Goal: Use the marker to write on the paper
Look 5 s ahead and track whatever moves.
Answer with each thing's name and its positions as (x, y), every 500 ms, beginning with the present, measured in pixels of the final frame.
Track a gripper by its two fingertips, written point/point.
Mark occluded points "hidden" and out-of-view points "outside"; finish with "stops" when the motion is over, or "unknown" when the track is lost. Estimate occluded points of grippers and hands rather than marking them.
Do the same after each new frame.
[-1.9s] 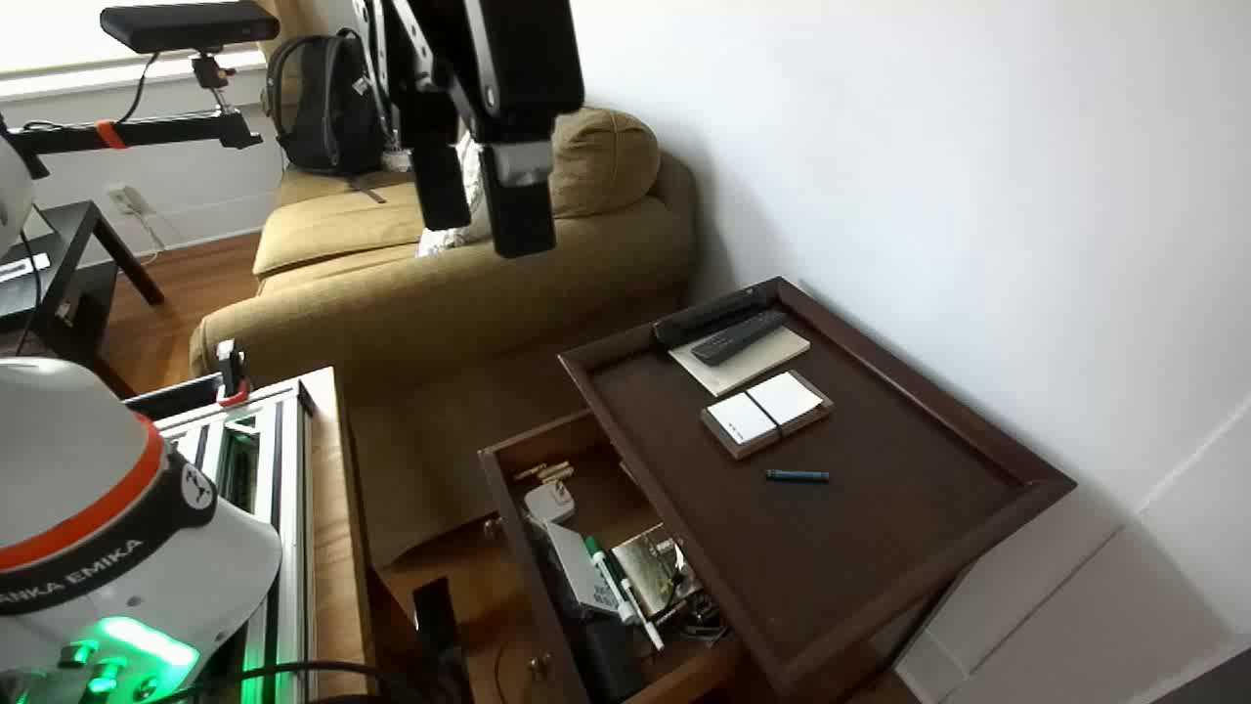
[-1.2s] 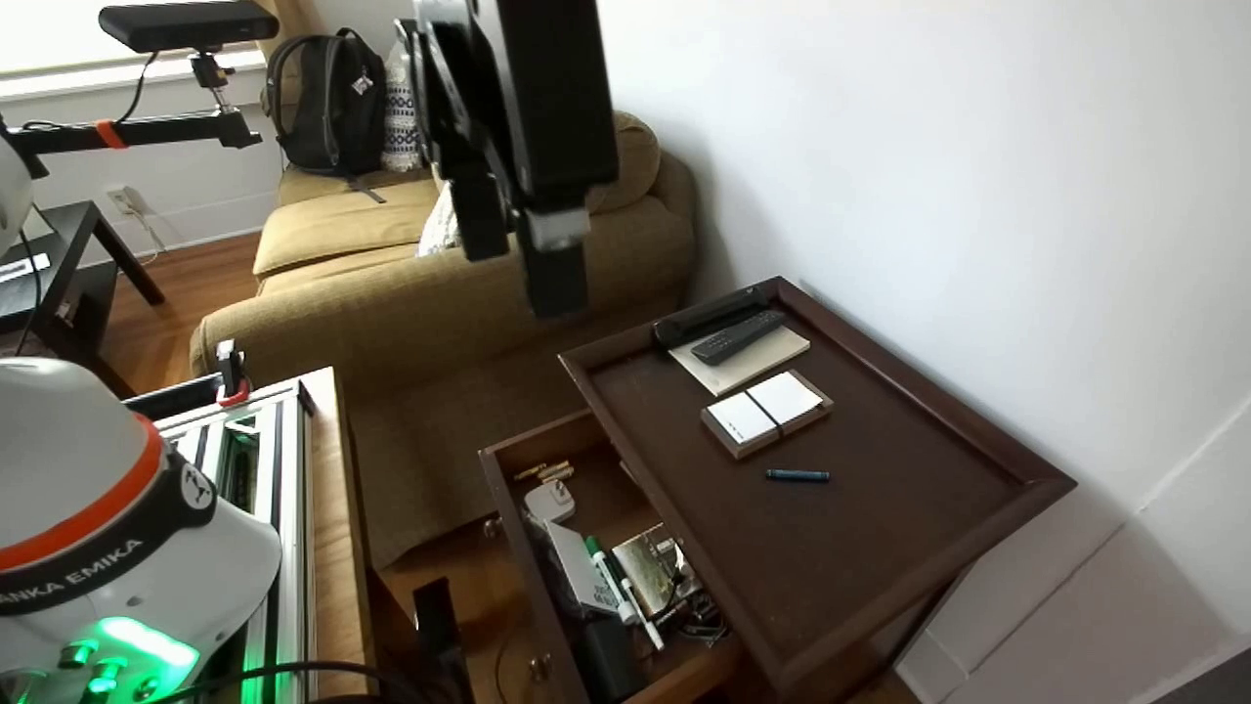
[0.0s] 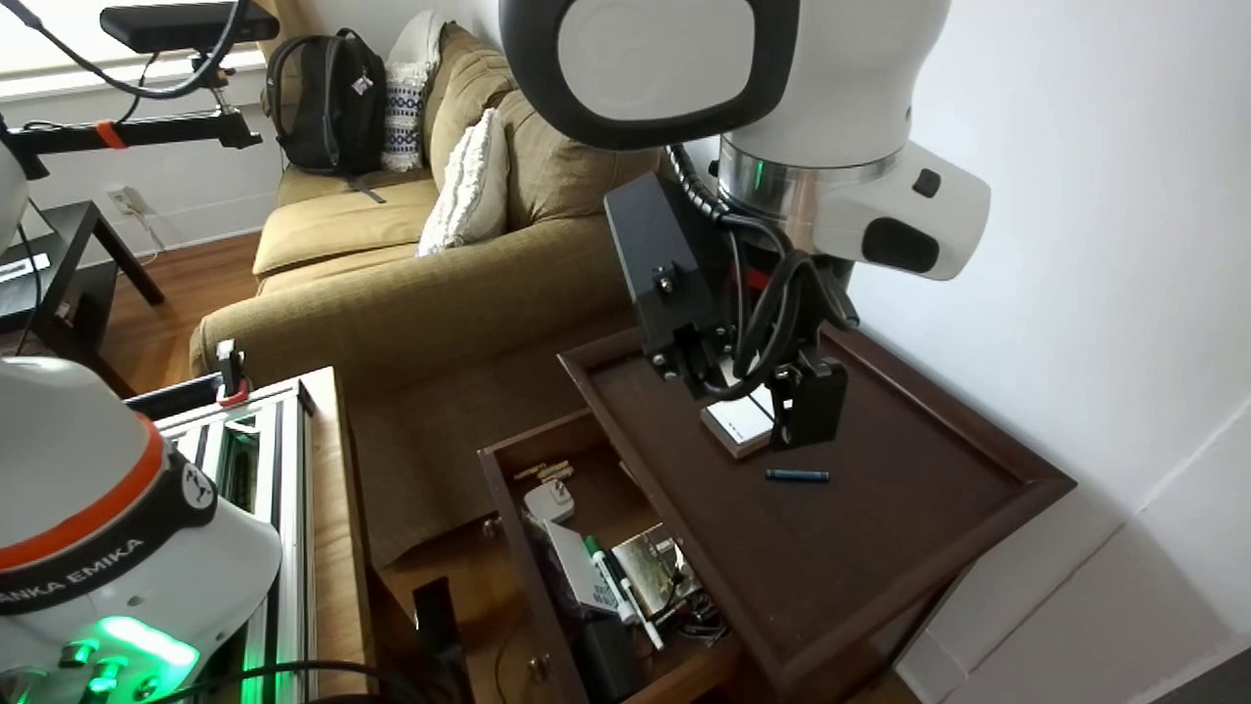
blue marker: (796, 475) (796, 475) (796, 475) (796, 475) (796, 475) (796, 475) (796, 475) (796, 475) (800, 485) (827, 442) (830, 388)
gripper: (783, 445)/(743, 362) (788, 442)/(747, 358) (774, 443)/(737, 361) (784, 487)/(748, 409) (824, 515)/(792, 443) (848, 517)/(817, 451) (837, 506)/(817, 459) (827, 495)/(811, 456) (822, 490)/(820, 483) (852, 444)/(849, 438) (860, 367)/(856, 361)

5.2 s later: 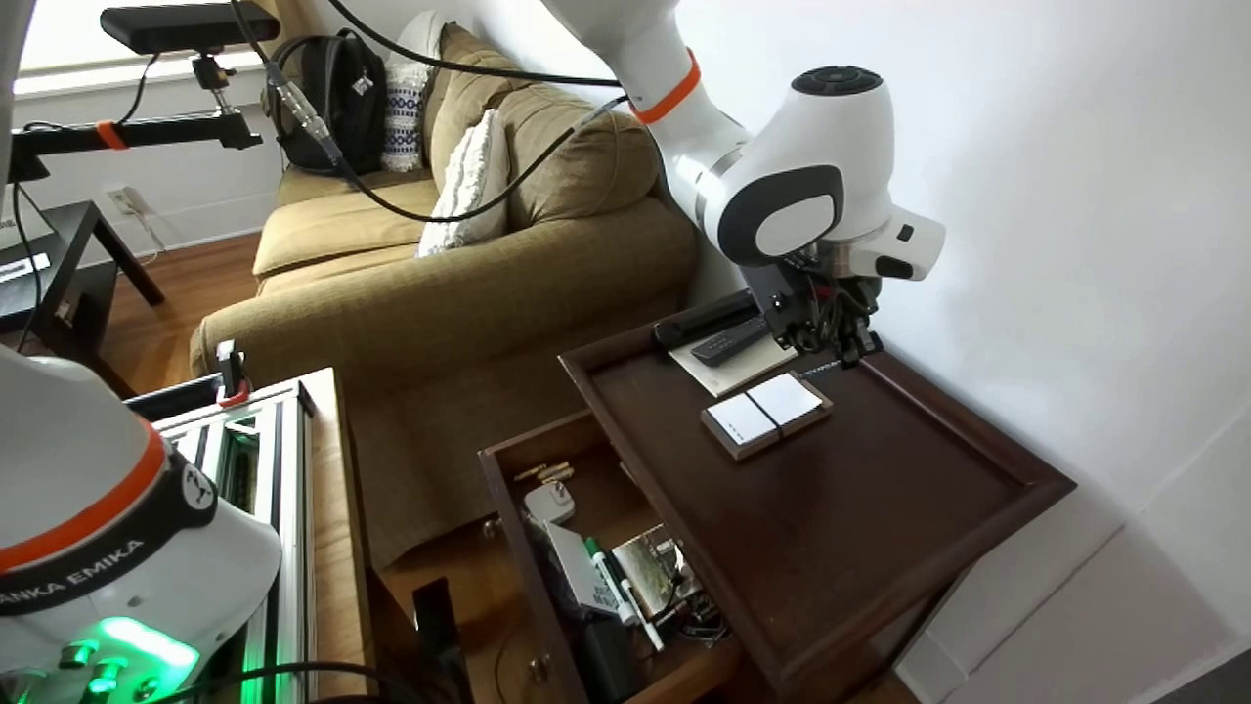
blue marker: (831, 366) (831, 369) (831, 383) (823, 389) (814, 395) (807, 398) (807, 402) (807, 400) (807, 396) stops
gripper: (850, 365)/(847, 359) (848, 368)/(844, 363) (856, 380)/(853, 375) (833, 377)/(831, 372) (836, 395)/(834, 390) (829, 392)/(827, 388) (829, 395)/(828, 391) (828, 392)/(826, 389) (827, 386)/(825, 382) stops

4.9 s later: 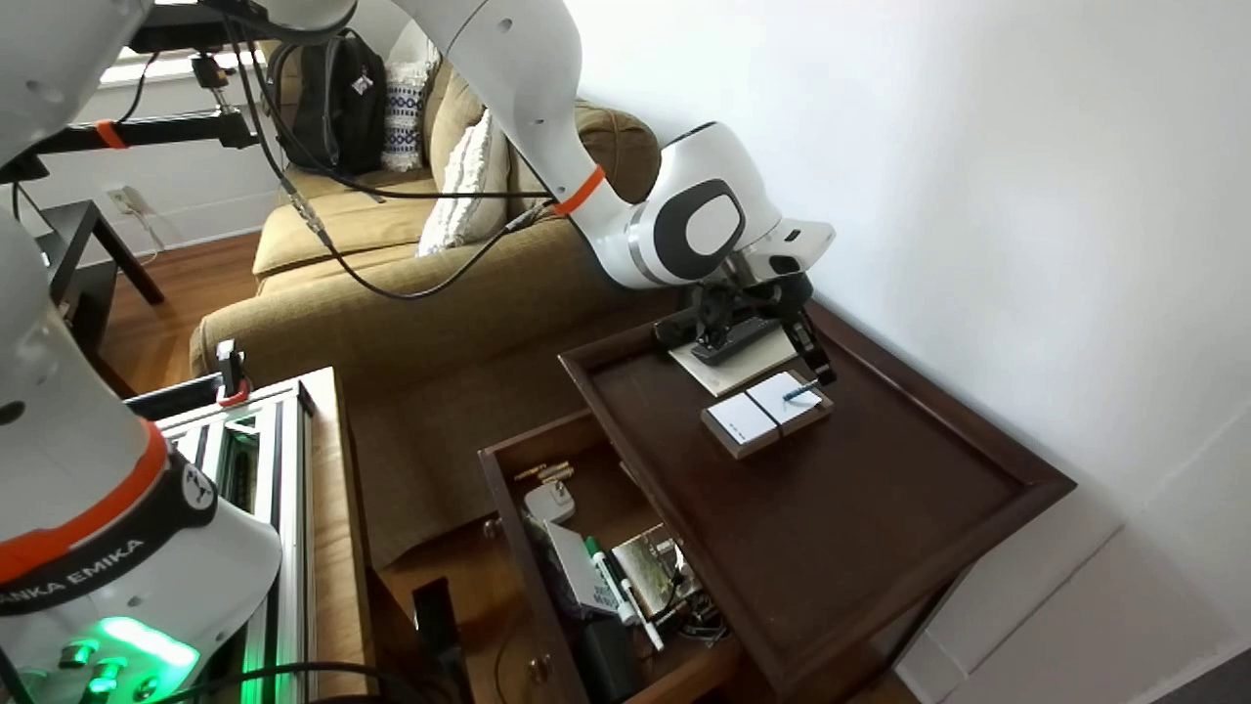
blue marker: (805, 389) (811, 391) (819, 393) (819, 393) (819, 393) (820, 393) (827, 394) (831, 413) (835, 432) (837, 446) (838, 454)
gripper: (828, 379)/(826, 376) (833, 379)/(831, 375) (841, 384)/(839, 381) (841, 385)/(839, 381) (841, 384)/(839, 381) (841, 382)/(839, 379) (851, 379)/(849, 376) (872, 382)/(870, 378) (861, 425)/(858, 420) (859, 440)/(856, 435) (857, 458)/(848, 437)

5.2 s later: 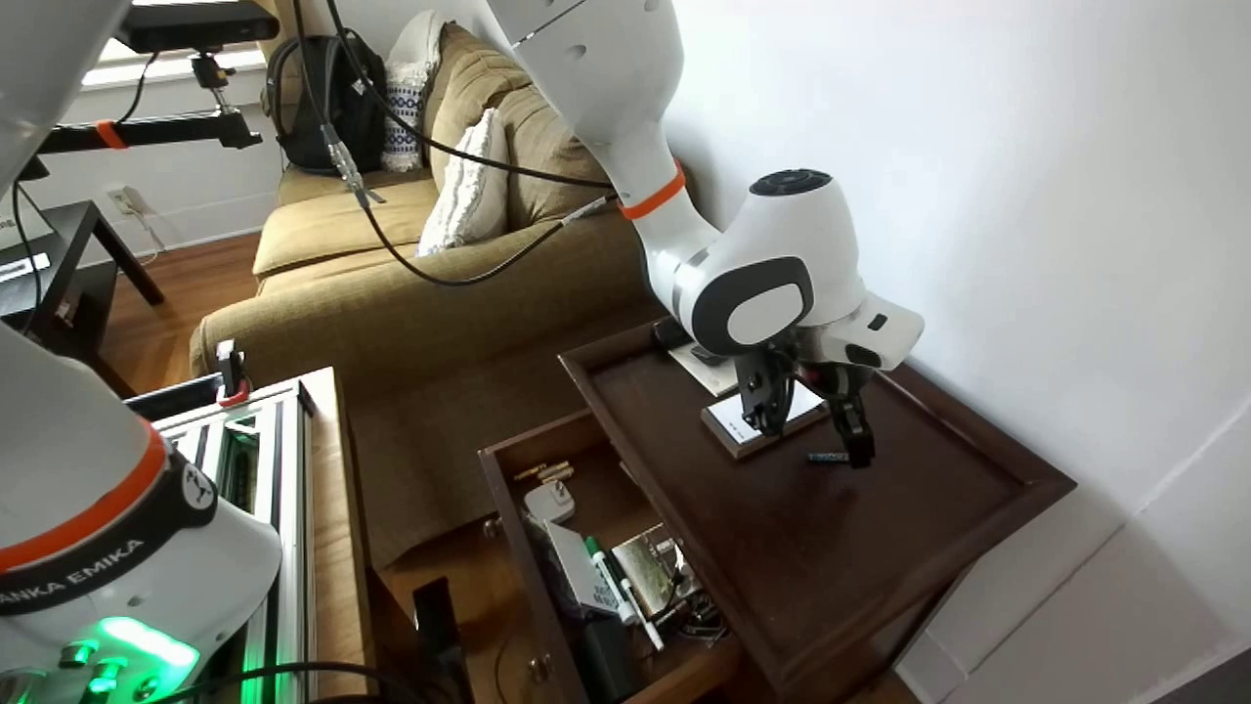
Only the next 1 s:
gripper: (861, 462)/(847, 430) (895, 417)/(868, 366) (891, 386)/(864, 334)

